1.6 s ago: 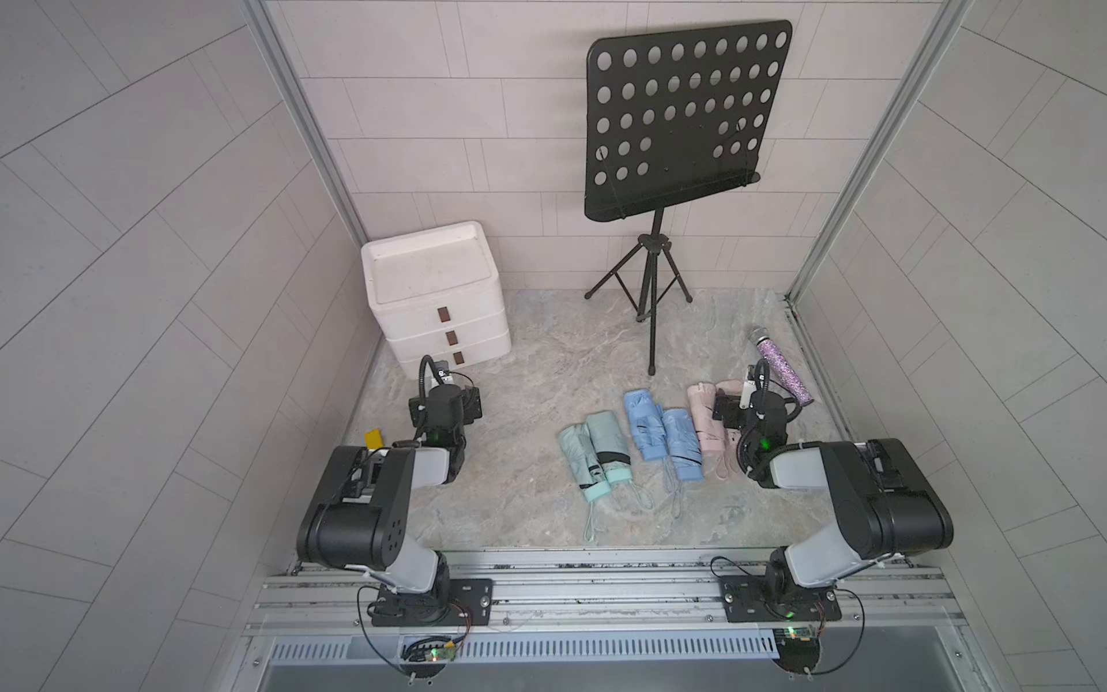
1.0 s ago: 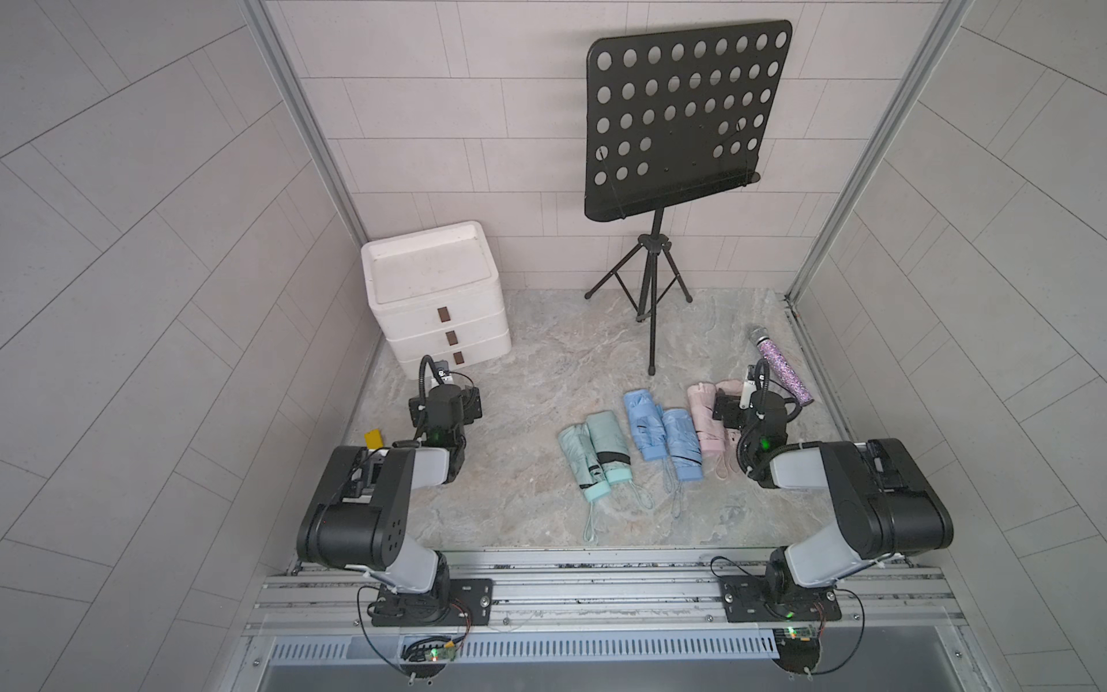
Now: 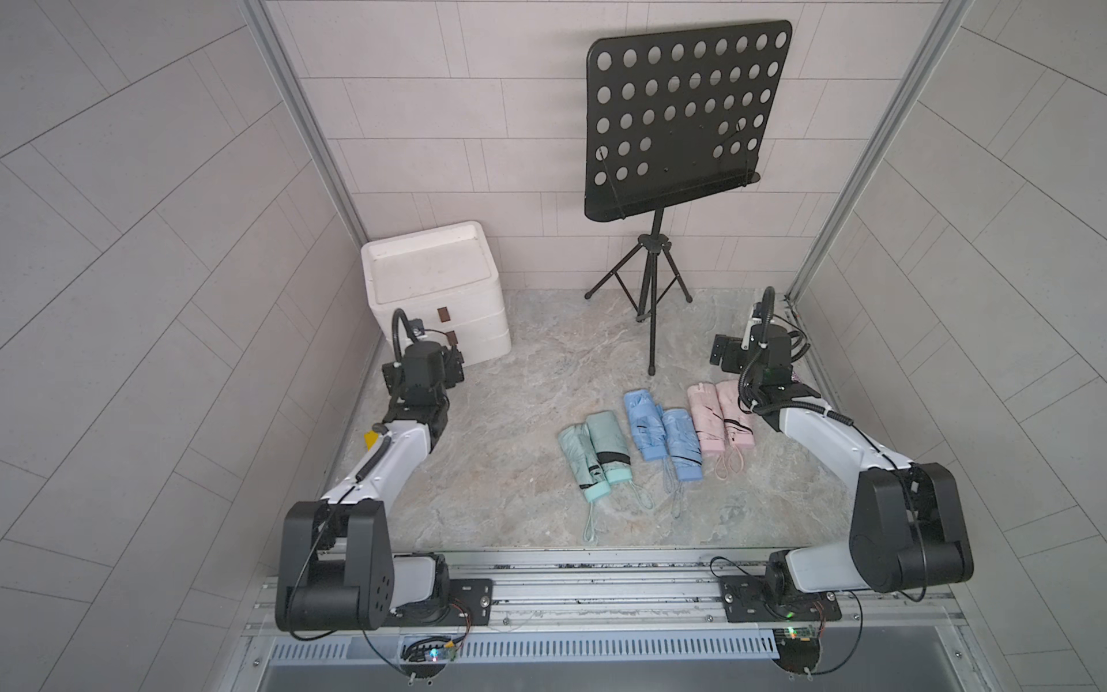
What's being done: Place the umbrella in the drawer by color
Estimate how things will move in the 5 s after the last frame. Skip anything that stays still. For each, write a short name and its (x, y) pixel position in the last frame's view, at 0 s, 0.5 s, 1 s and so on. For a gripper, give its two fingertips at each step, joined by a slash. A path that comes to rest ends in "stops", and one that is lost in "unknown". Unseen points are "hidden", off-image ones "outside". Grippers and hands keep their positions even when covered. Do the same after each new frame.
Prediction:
left gripper: (443, 367)/(460, 370) (425, 334)/(438, 346) (407, 300)/(417, 321) (393, 265)/(403, 290) (389, 256)/(399, 279) (385, 257)/(395, 281) (383, 258)/(392, 282) (380, 259)/(388, 284) (362, 258)/(372, 284) (353, 257)/(363, 282) (368, 260)/(377, 284)
right gripper: (713, 358)/(730, 363) (662, 339)/(676, 352) (612, 319)/(622, 340) (579, 333)/(591, 356) (575, 355)/(588, 377) (577, 362)/(591, 384) (577, 366)/(591, 390) (576, 369)/(590, 394) stops

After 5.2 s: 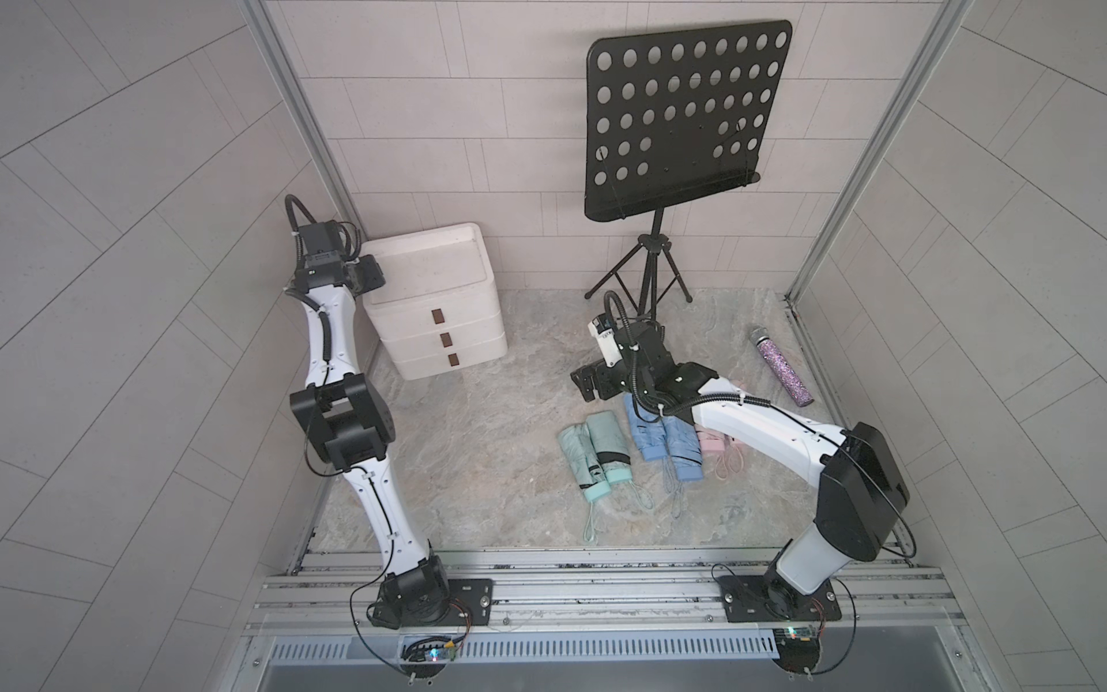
white plastic drawer cabinet: (431, 301) (434, 312) (439, 324) (452, 345) (470, 346) (488, 343) stops
white drawer with brown tab: (432, 296) (434, 307) (438, 321) (451, 342) (470, 343) (490, 339) (498, 336) stops
left gripper: (375, 261)/(384, 285) (375, 275)/(383, 299) (378, 290)/(384, 314) (389, 312)/(394, 336) (404, 309)/(410, 332) (421, 300)/(426, 322) (435, 284)/(441, 300) (450, 280)/(456, 291) (461, 301)/(464, 309) stops
right gripper: (571, 375)/(586, 400) (564, 377)/(579, 402) (555, 378)/(569, 402) (535, 376)/(549, 397) (540, 362)/(553, 382) (552, 345)/(564, 363) (552, 337)/(565, 355) (543, 340)/(558, 357) (543, 347)/(558, 364) (551, 349)/(563, 363) (546, 347)/(554, 358)

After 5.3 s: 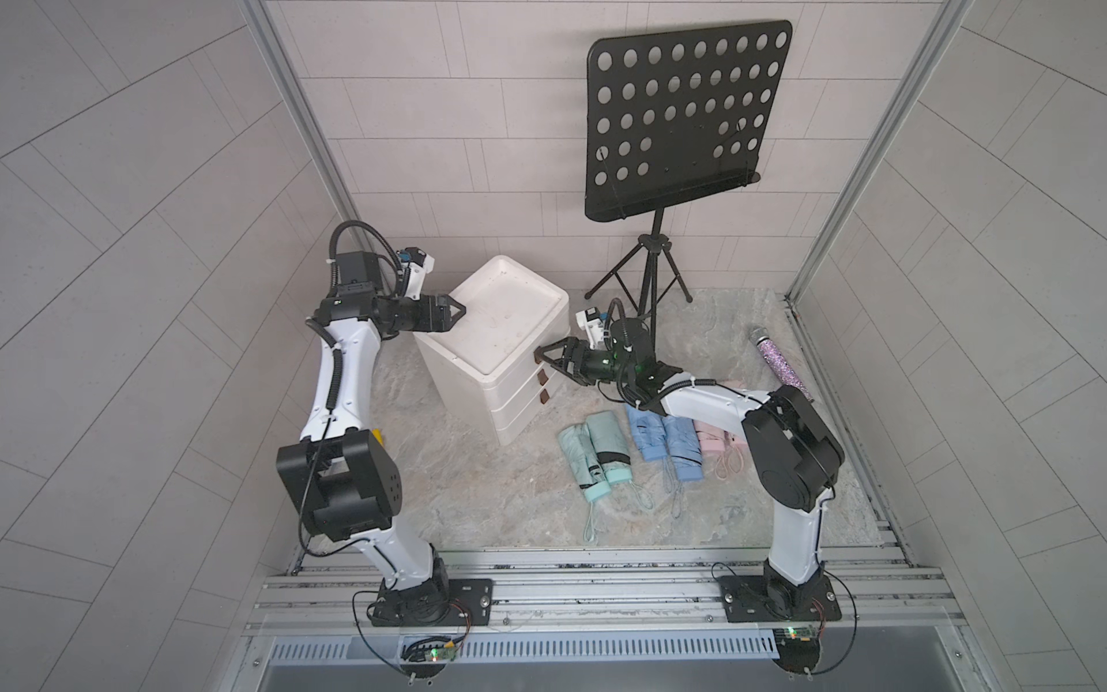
white drawer with brown tab: (502, 339) (503, 339) (505, 339) (512, 342) (539, 357) (552, 363) stops
left gripper: (465, 308)/(465, 315) (463, 307)/(463, 314) (460, 307)/(460, 314) (458, 306)/(458, 313) (458, 305)/(458, 312) (450, 294)/(450, 302) (416, 263)/(417, 274) (468, 283)/(468, 291) (533, 329)/(533, 335) (541, 340)/(541, 345) (541, 342)/(541, 348)
right gripper: (534, 349)/(541, 362) (539, 350)/(544, 360) (543, 351)/(546, 359) (552, 354)/(554, 361) (579, 369)/(581, 374) (593, 373)/(595, 380) (622, 368)/(630, 381) (702, 368)/(716, 384) (723, 401)/(747, 411) stops

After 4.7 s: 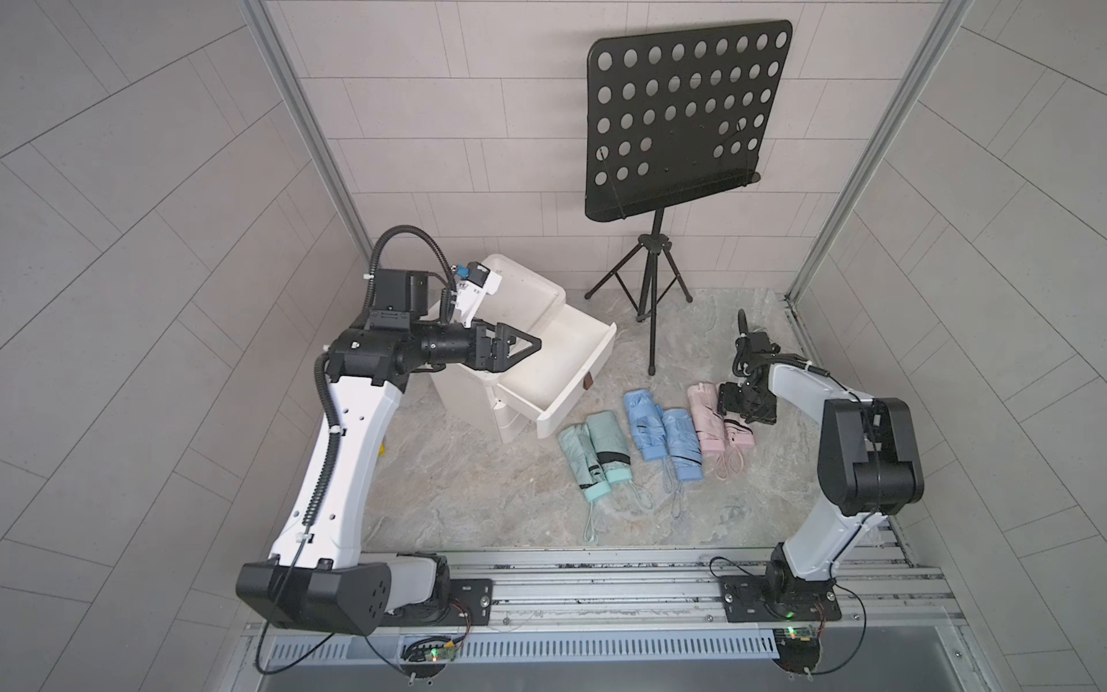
pink folded umbrella with black strap: (735, 415) (737, 414) (737, 412) (729, 398) (668, 368) (606, 341) (569, 332) (559, 337) (556, 335) (551, 343) (555, 359)
left gripper: (541, 341)/(541, 346) (541, 344)/(541, 349) (540, 347)/(540, 352) (537, 346)/(537, 351) (519, 339)/(519, 345) (504, 333)/(504, 339) stops
right gripper: (720, 410)/(751, 419) (721, 408)/(749, 416) (724, 408)/(747, 414) (717, 396)/(741, 401) (655, 365)/(678, 373) (593, 336)/(613, 348) (556, 324)/(578, 339) (547, 329)/(571, 345) (547, 322)/(569, 342) stops

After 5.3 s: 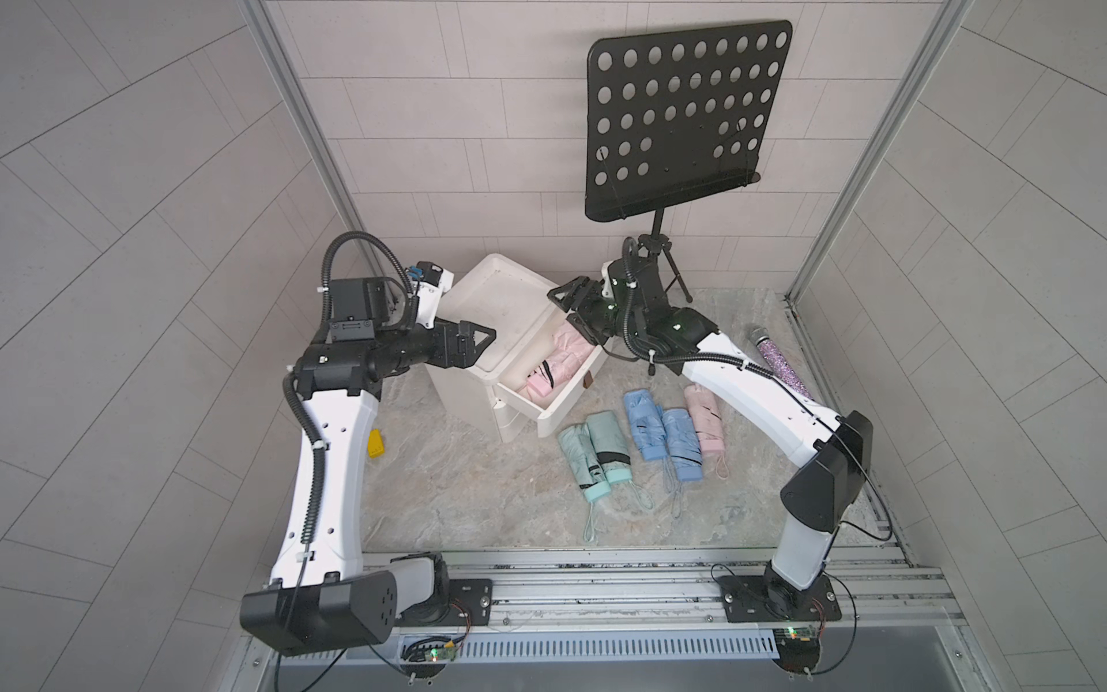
pink folded umbrella: (704, 419) (704, 419) (704, 419) (704, 419) (704, 419) (704, 419) (704, 415) (705, 395) (666, 362) (590, 355) (564, 360)
left gripper: (496, 330)/(496, 336) (512, 336)/(512, 341) (546, 356)/(546, 362) (581, 372)/(579, 377) (581, 377)/(579, 382) (581, 377)/(579, 382) (581, 377)/(579, 382) (577, 372)/(575, 377) (562, 356)/(560, 362) (566, 357)/(566, 362) (573, 364)/(571, 370)
right gripper: (548, 294)/(571, 320) (607, 324)/(623, 337) (677, 349)/(693, 364) (695, 391)/(716, 401) (688, 393)/(718, 405) (683, 397)/(716, 406) (690, 398)/(713, 405) (692, 374)/(715, 380) (650, 334)/(673, 343) (572, 325)/(591, 339) (542, 321)/(560, 339)

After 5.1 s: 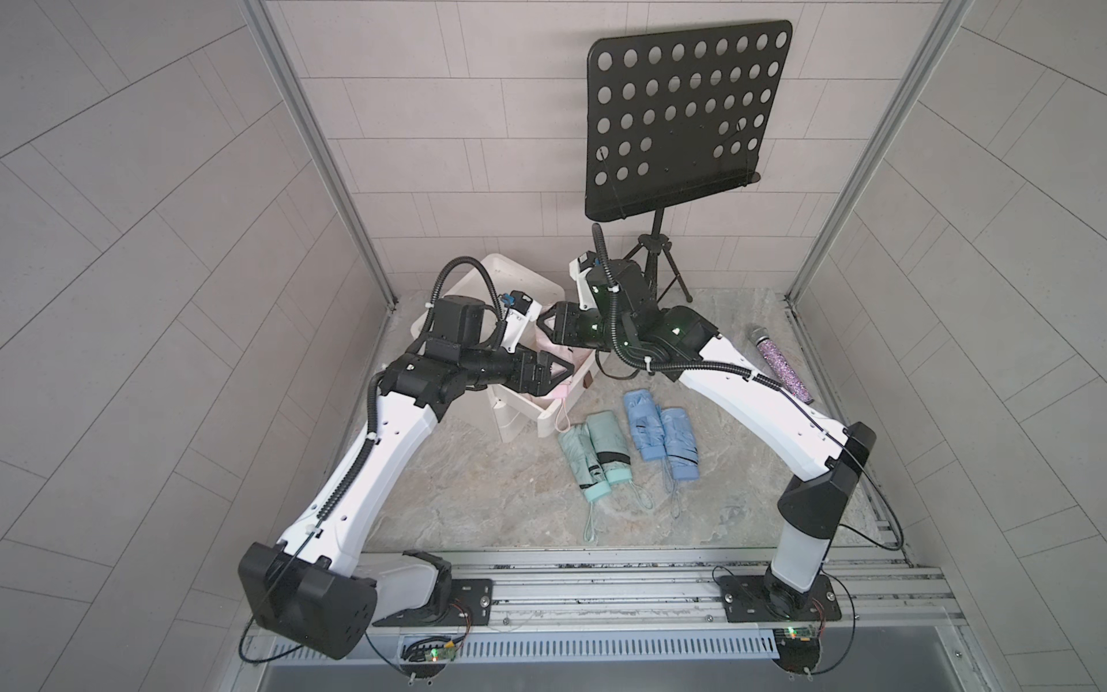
pink folded umbrella: (559, 362) (548, 362) (541, 355) (535, 343) (537, 346) (542, 349) (553, 346) (563, 343) (560, 346) (553, 349) (541, 349)
left gripper: (574, 365)/(573, 372) (566, 363)/(565, 372) (558, 359)/(558, 367) (552, 351)/(552, 359) (556, 353)/(555, 361) (555, 352)/(553, 359) (528, 341)/(527, 347) (500, 329)/(500, 335) (489, 328)/(489, 334) stops
right gripper: (536, 320)/(553, 339) (529, 323)/(543, 339) (540, 313)/(551, 326) (542, 302)/(549, 311) (528, 309)/(534, 317) (524, 314)/(531, 324) (543, 311)/(555, 326) (562, 309)/(580, 328) (558, 311)/(579, 333) (548, 315)/(573, 337) (552, 301)/(573, 322)

